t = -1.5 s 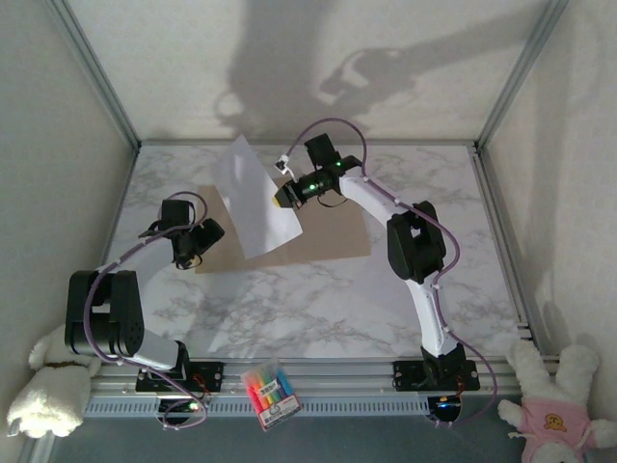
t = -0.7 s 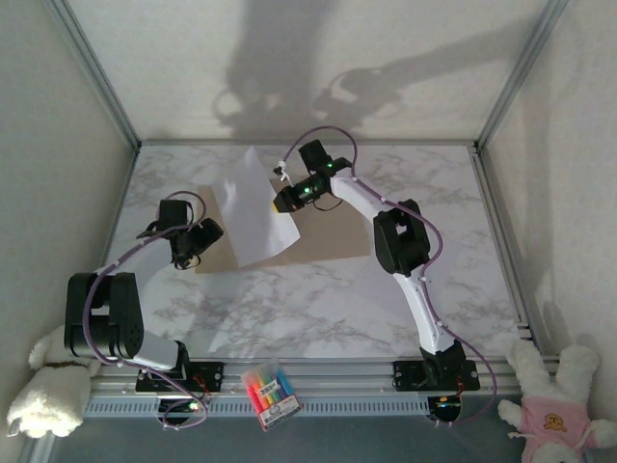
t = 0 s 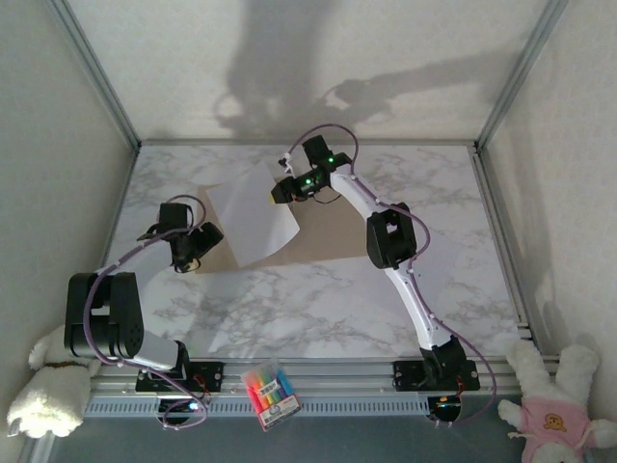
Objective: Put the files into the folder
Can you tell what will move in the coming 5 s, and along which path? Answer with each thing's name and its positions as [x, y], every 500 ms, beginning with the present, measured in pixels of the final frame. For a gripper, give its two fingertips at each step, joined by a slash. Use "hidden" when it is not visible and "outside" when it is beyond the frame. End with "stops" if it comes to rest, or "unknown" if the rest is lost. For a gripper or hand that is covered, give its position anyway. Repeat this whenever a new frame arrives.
robot's right gripper: [271, 202]/[278, 201] [271, 201]/[277, 202] [274, 203]/[275, 203] [278, 205]/[278, 205] [278, 198]/[278, 198] [277, 207]/[277, 207] [277, 202]/[277, 202] [276, 203]/[276, 203] [275, 213]/[275, 213] [276, 210]/[276, 210] [274, 208]/[274, 208]

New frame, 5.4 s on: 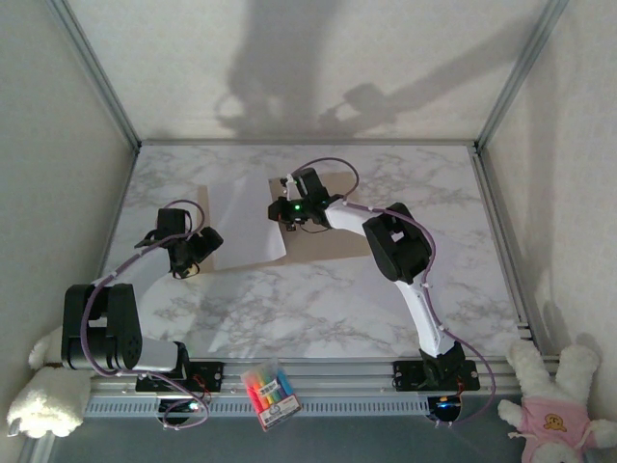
robot's right gripper: [268, 215]/[268, 215] [268, 216]/[268, 216] [271, 213]/[271, 213] [263, 215]/[263, 215] [261, 220]/[265, 222] [252, 206]/[261, 209] [258, 207]/[260, 207] [264, 199]/[264, 199] [260, 199]/[260, 199] [255, 208]/[255, 208] [255, 209]/[255, 209]

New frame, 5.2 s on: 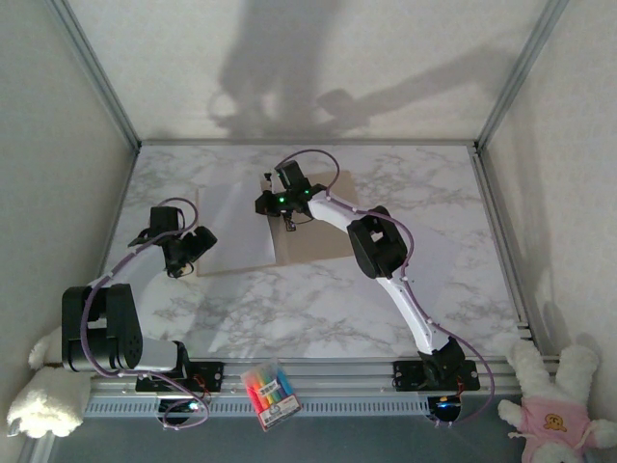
robot's left gripper: [186, 263]/[209, 242] [186, 263]/[209, 242] [186, 263]/[209, 242] [186, 263]/[209, 242] [186, 263]/[209, 242] [187, 263]/[209, 242] [187, 264]/[210, 242] [186, 260]/[209, 239] [221, 223]/[247, 209] [259, 223]/[283, 212] [257, 226]/[281, 215]
robot's right gripper: [256, 210]/[256, 210] [260, 199]/[260, 199] [254, 203]/[254, 203] [253, 206]/[254, 206] [257, 192]/[258, 192] [252, 203]/[253, 203] [253, 212]/[254, 213] [253, 206]/[263, 207] [302, 196]/[313, 199] [314, 212]/[325, 218] [316, 215]/[327, 221]

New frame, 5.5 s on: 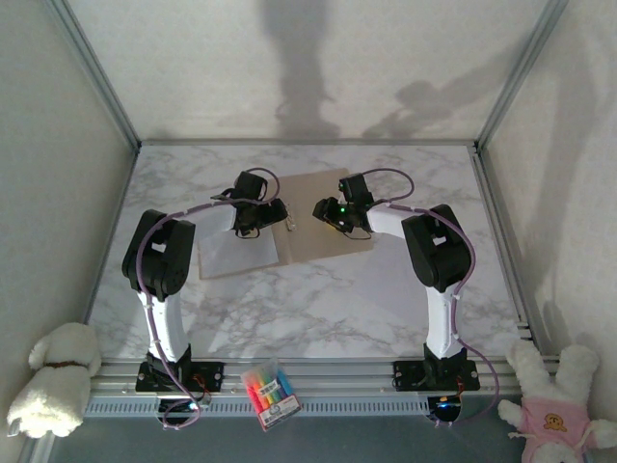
robot's left gripper: [256, 225]/[280, 215] [256, 226]/[282, 219] [256, 226]/[282, 219] [256, 229]/[282, 221] [253, 224]/[280, 216] [237, 241]/[265, 231] [227, 236]/[256, 226] [259, 225]/[281, 220] [274, 229]/[284, 227] [274, 233]/[283, 232] [274, 234]/[280, 234]
robot's right gripper: [316, 214]/[327, 221] [316, 214]/[327, 221] [317, 214]/[327, 221] [316, 214]/[327, 221] [316, 214]/[327, 221] [311, 221]/[322, 226] [305, 228]/[317, 233] [302, 224]/[314, 228] [313, 225]/[325, 229] stops

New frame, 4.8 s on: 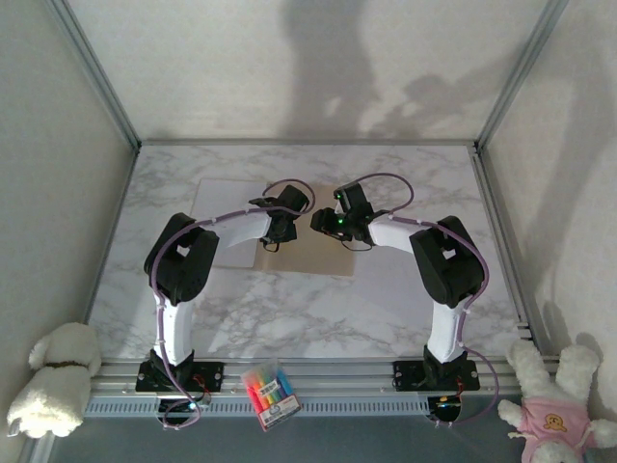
robot's left gripper: [273, 234]/[281, 233] [275, 235]/[279, 234] [276, 235]/[279, 234] [277, 235]/[279, 235] [281, 234]/[283, 233] [279, 233]/[282, 233] [278, 234]/[281, 234] [280, 235]/[281, 235] [282, 235]/[283, 235] [280, 231]/[281, 230] [269, 210]/[275, 209]

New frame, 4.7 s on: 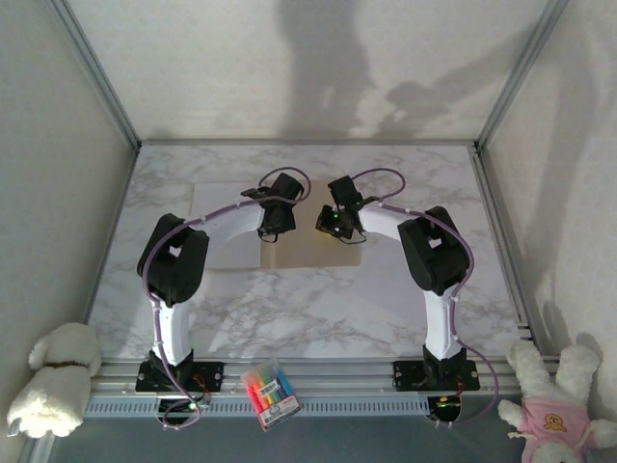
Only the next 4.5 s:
robot's left gripper: [277, 225]/[278, 225] [265, 199]/[276, 197] [256, 229]/[262, 228] [269, 214]/[272, 214] [273, 179]/[277, 178] [261, 184]/[275, 181] [278, 196]/[298, 192] [330, 223]/[355, 223] [363, 241]/[385, 244] [371, 252]/[391, 256]
robot's right gripper: [320, 228]/[324, 230] [316, 230]/[320, 232] [316, 230]/[320, 232] [315, 230]/[320, 232] [315, 230]/[320, 231] [310, 215]/[320, 218] [339, 187]/[358, 195] [405, 253]/[426, 271] [422, 283]/[436, 305] [422, 276]/[435, 297]

